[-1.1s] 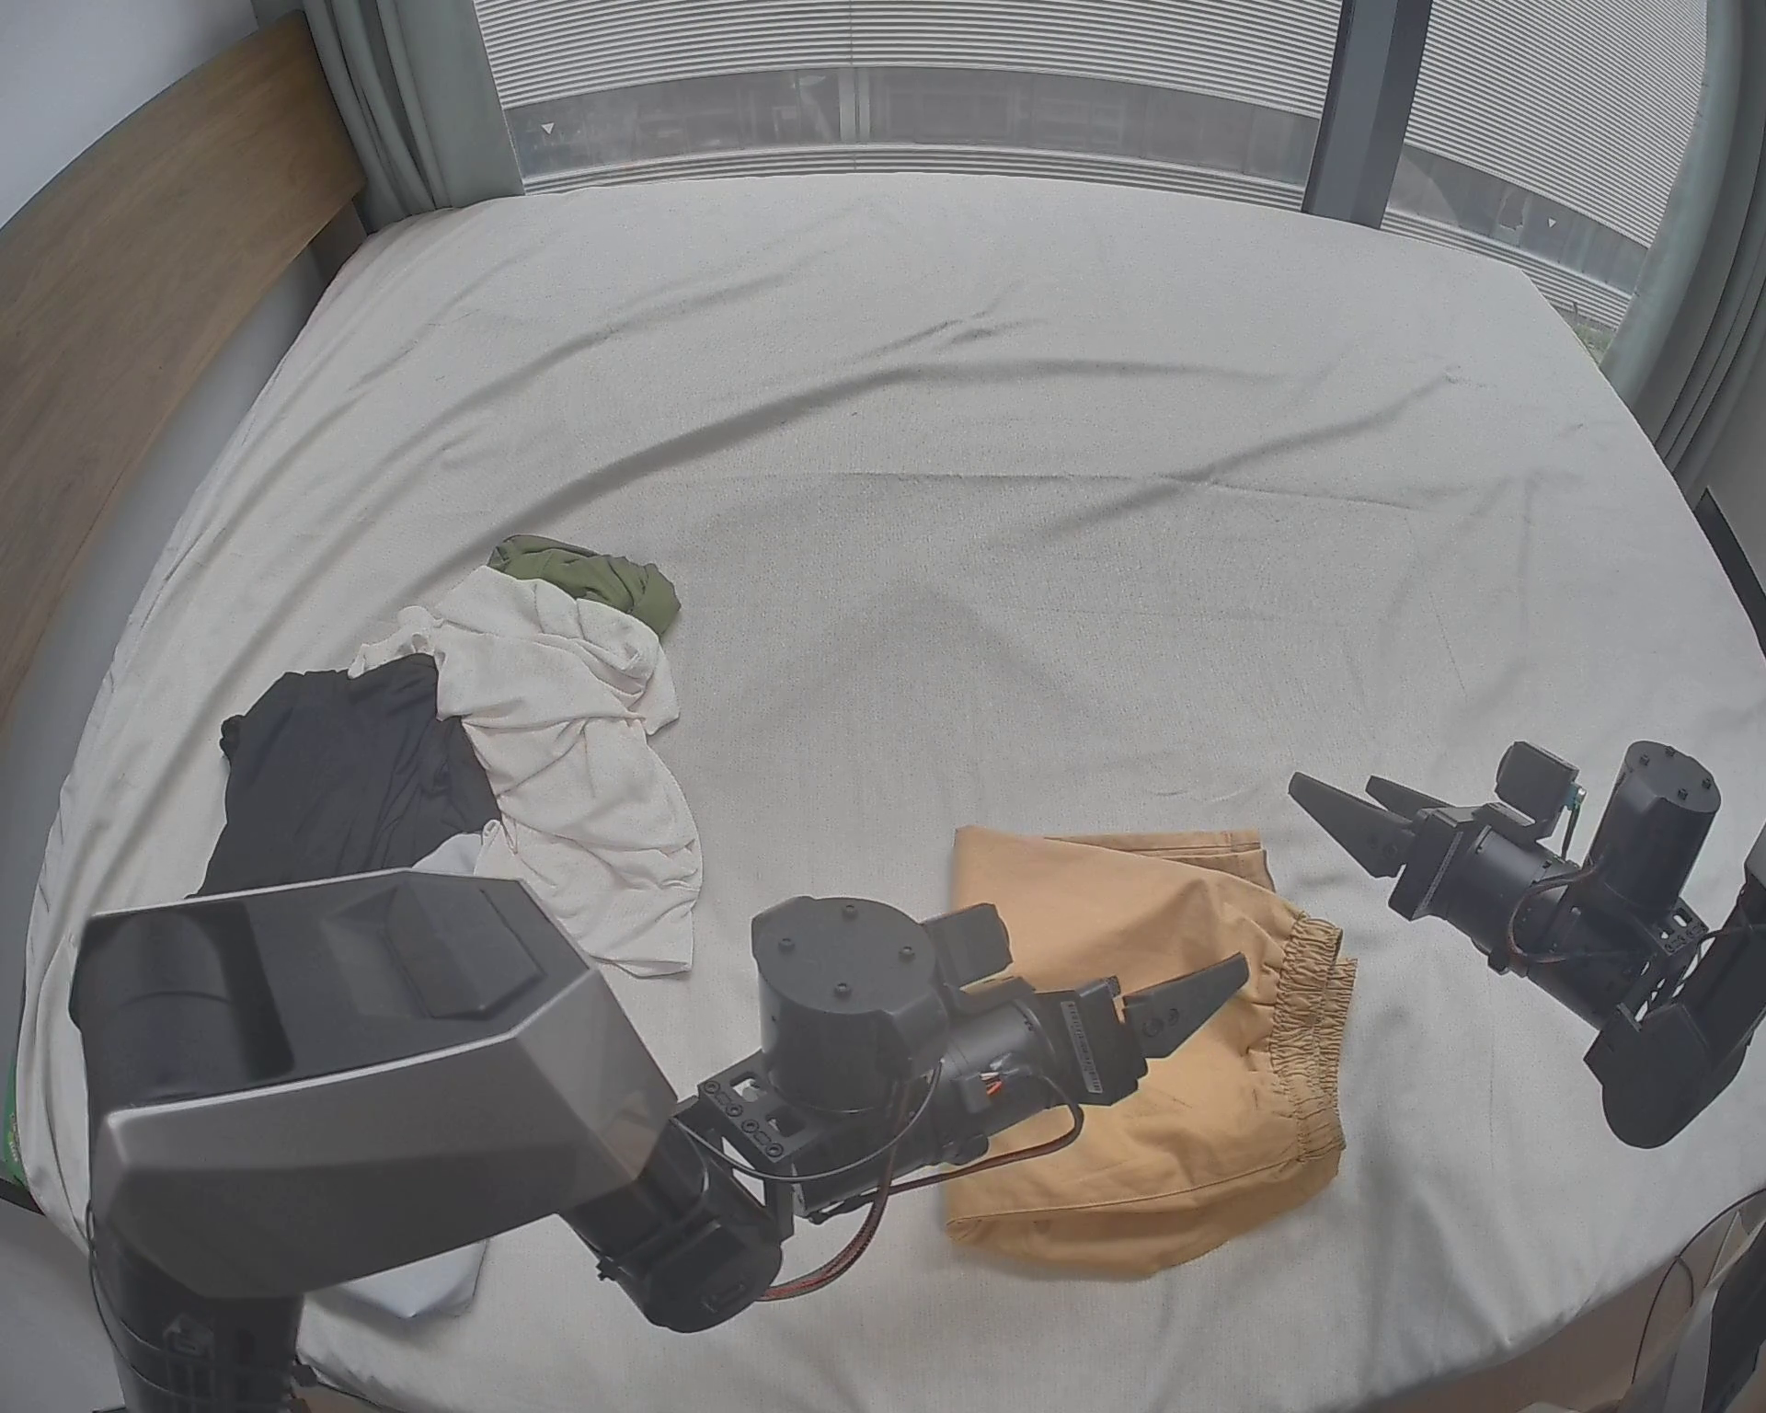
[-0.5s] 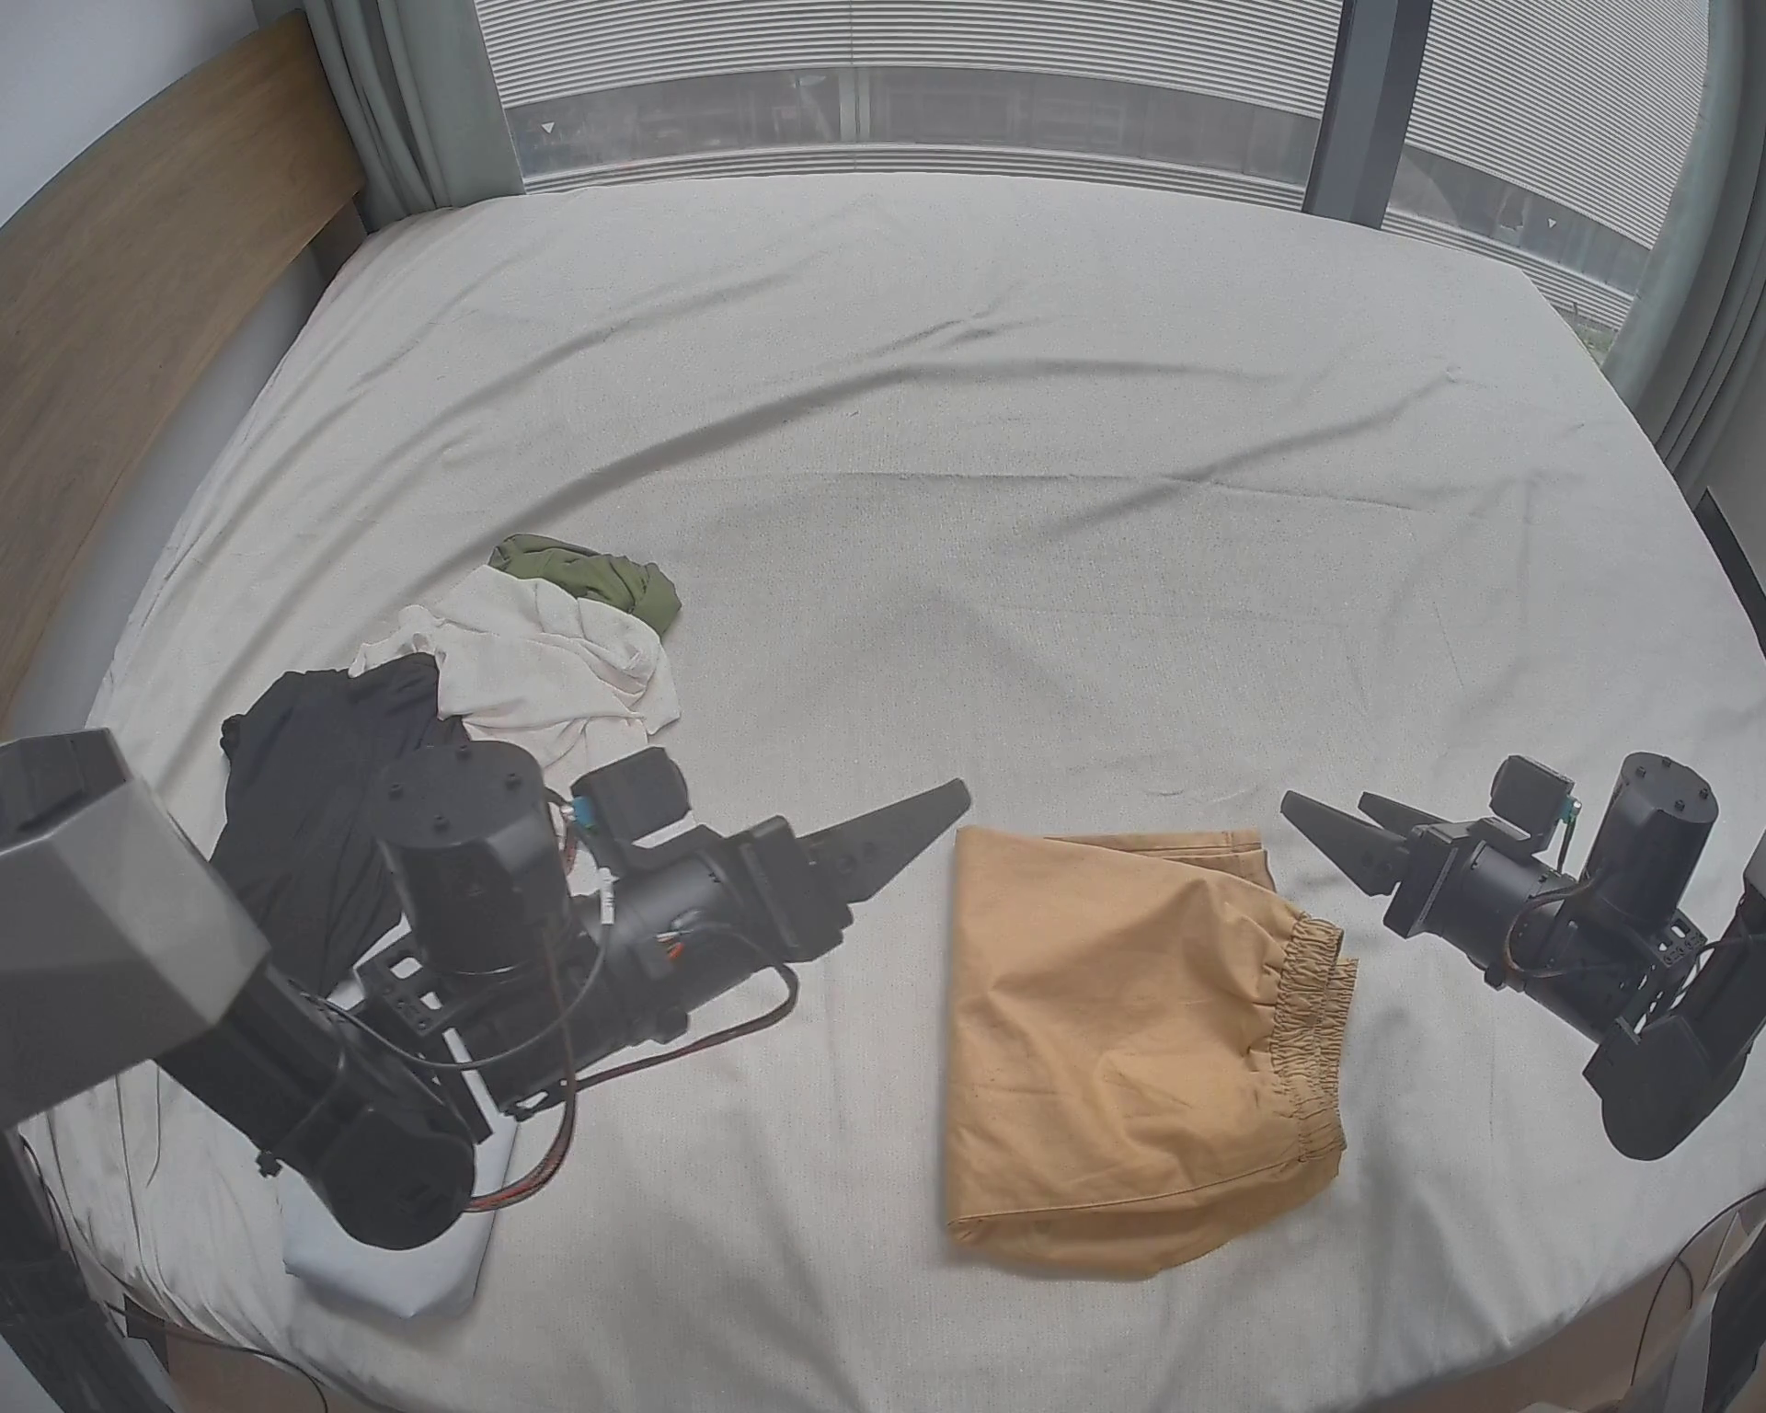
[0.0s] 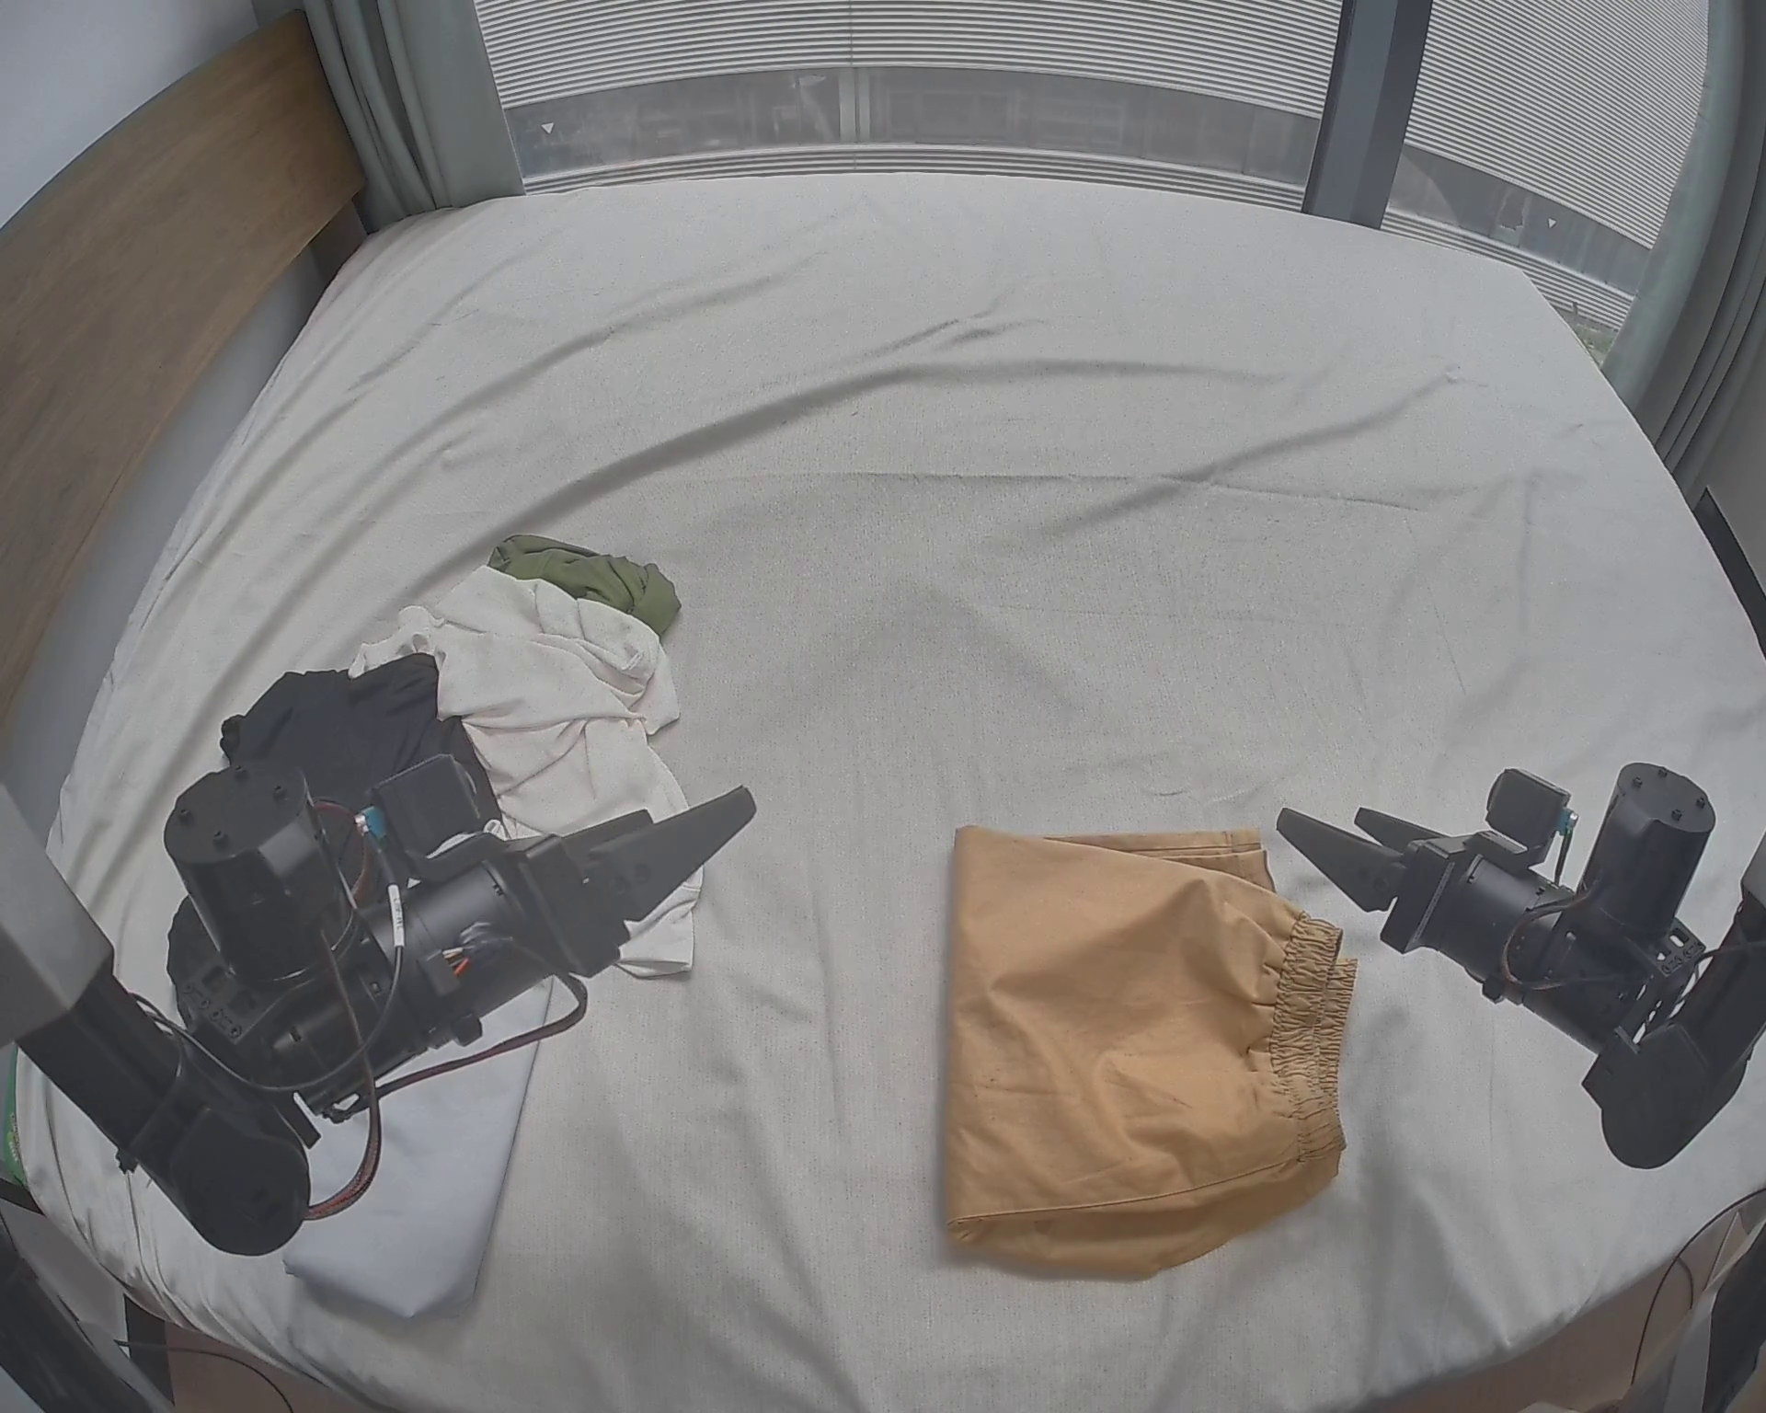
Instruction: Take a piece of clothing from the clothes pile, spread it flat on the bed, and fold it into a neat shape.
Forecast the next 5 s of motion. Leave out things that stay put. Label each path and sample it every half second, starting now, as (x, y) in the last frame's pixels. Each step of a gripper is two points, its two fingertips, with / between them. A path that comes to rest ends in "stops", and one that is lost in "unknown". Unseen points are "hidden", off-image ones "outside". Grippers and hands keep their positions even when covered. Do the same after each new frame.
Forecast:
tan folded shorts: (1140, 1046) (1140, 1046) (1140, 1046) (1140, 1046) (1140, 1046) (1138, 1047) (1132, 1048) (1138, 1020) (1109, 962) (1078, 876) (1050, 775)
robot's left gripper: (638, 823)/(736, 812) (582, 911)/(690, 949) (579, 1007)/(685, 1064) (582, 1016)/(687, 1072) (582, 1023)/(687, 1079) stops
robot's right gripper: (1292, 809)/(1367, 808) (1308, 899)/(1391, 882) (1297, 1093)/(1384, 1065) (1265, 1125)/(1350, 1106) (1203, 1126)/(1281, 1117) (1201, 1129)/(1265, 1123) (1215, 1121)/(1229, 1121) (1229, 1027)/(1241, 1025) (1193, 908)/(1203, 904) (1168, 796)/(1178, 794) (1134, 632)/(1144, 638)

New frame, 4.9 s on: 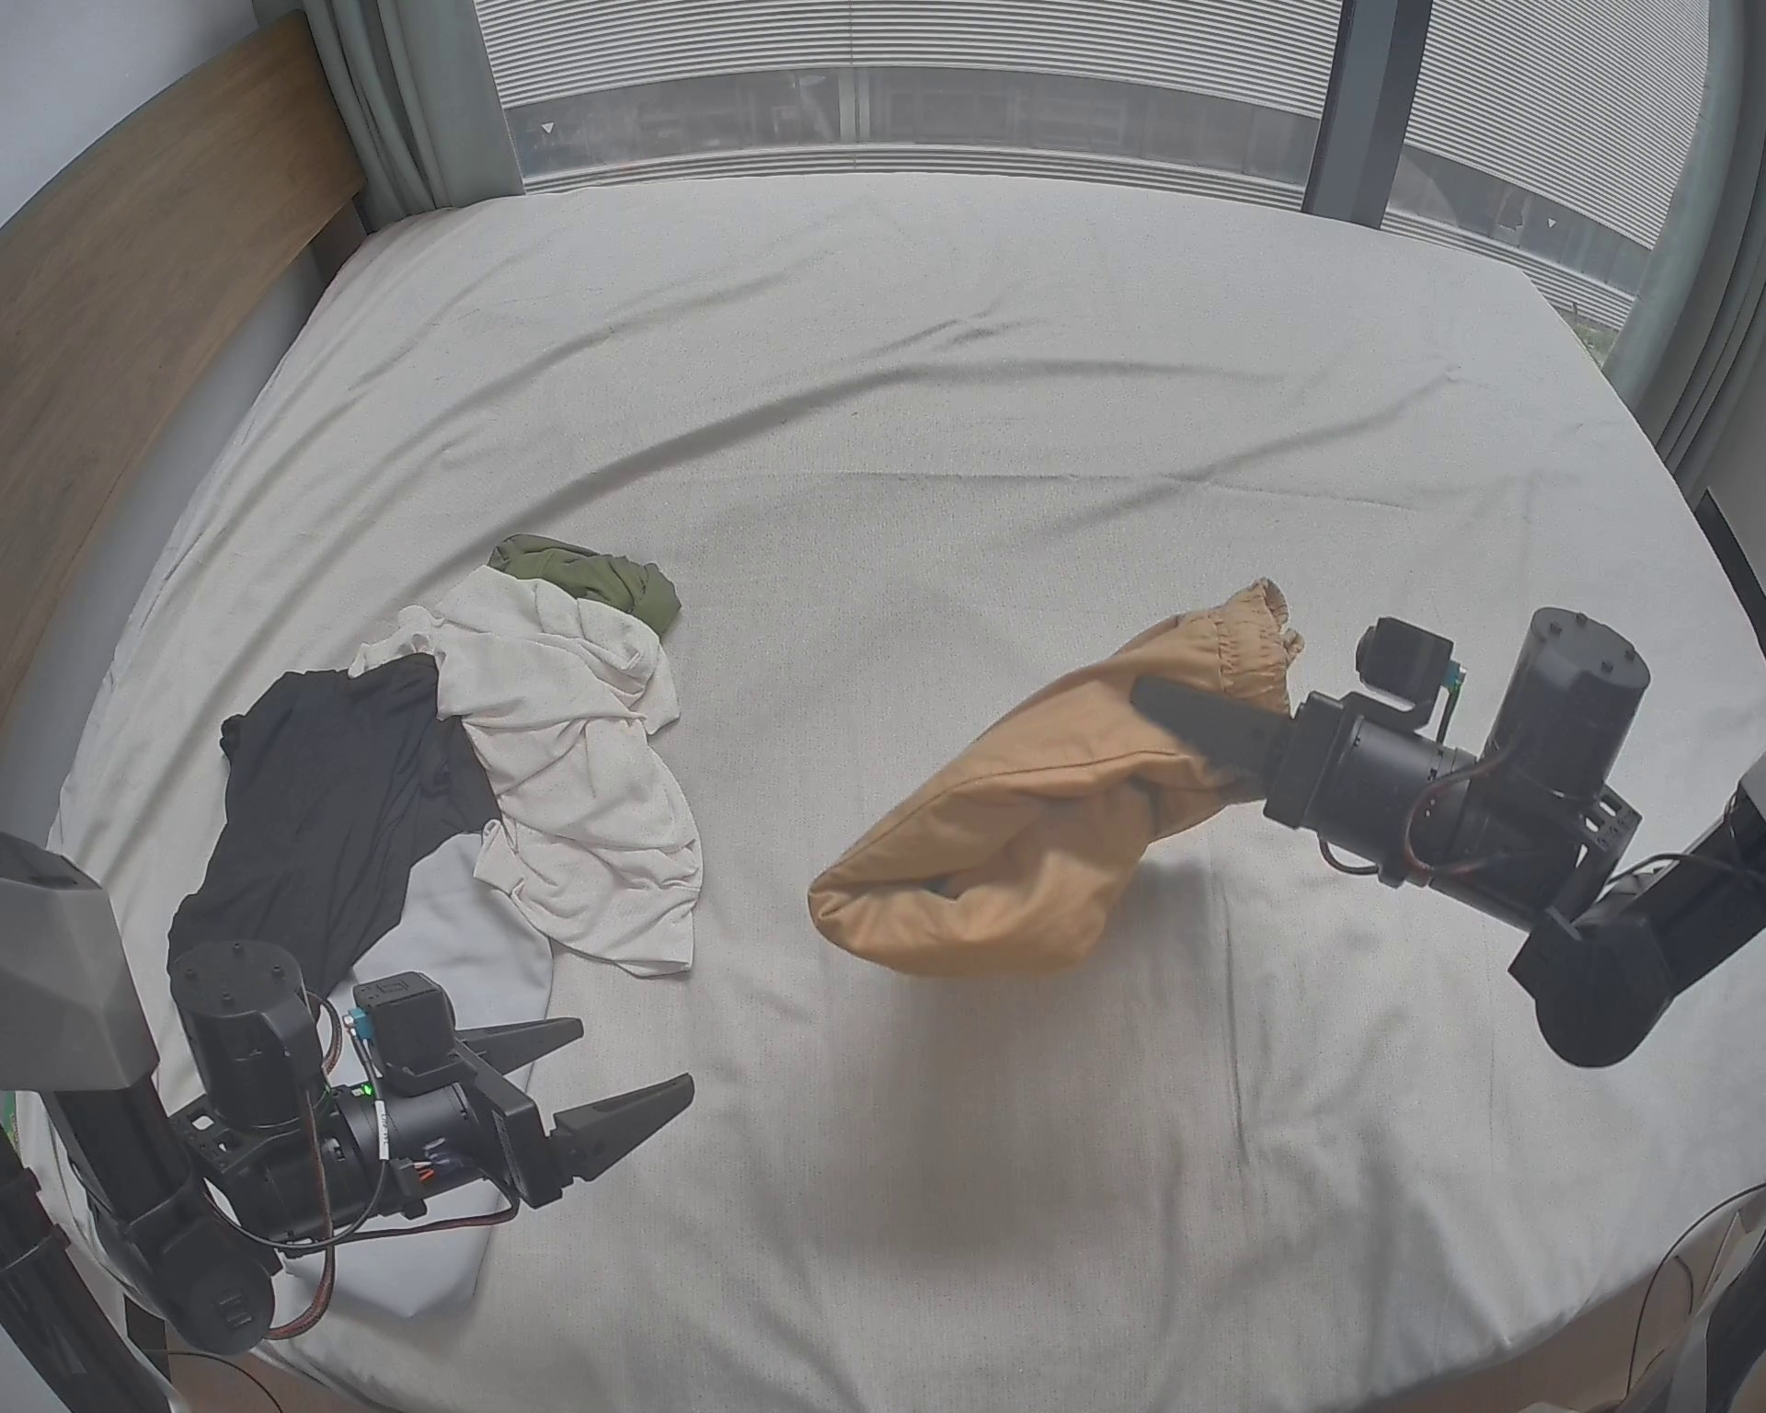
tan folded shorts: (1054, 803) (1032, 663) (1011, 550) (990, 556) (981, 662) (991, 712) stops
robot's left gripper: (580, 1025)/(685, 1085) (582, 1030)/(687, 1089) (586, 1042)/(690, 1101) (588, 1051)/(691, 1110) (589, 1058)/(692, 1117) (587, 1057)/(690, 1116) (593, 1051)/(695, 1105) (556, 962)/(650, 1030) (391, 959)/(481, 1039) (247, 1102)/(334, 1214) (173, 1199)/(276, 1327)
robot's right gripper: (1139, 660)/(1149, 665) (1120, 524)/(1130, 534) (1083, 437)/(1093, 448) (1050, 456)/(1062, 466) (1055, 654)/(1068, 661) (1062, 775)/(1075, 780) (1056, 797)/(1139, 813) (1241, 816)/(1320, 825) (1503, 824)/(1554, 806) (1642, 1077)/(1676, 1008) (1656, 1184)/(1730, 1113)

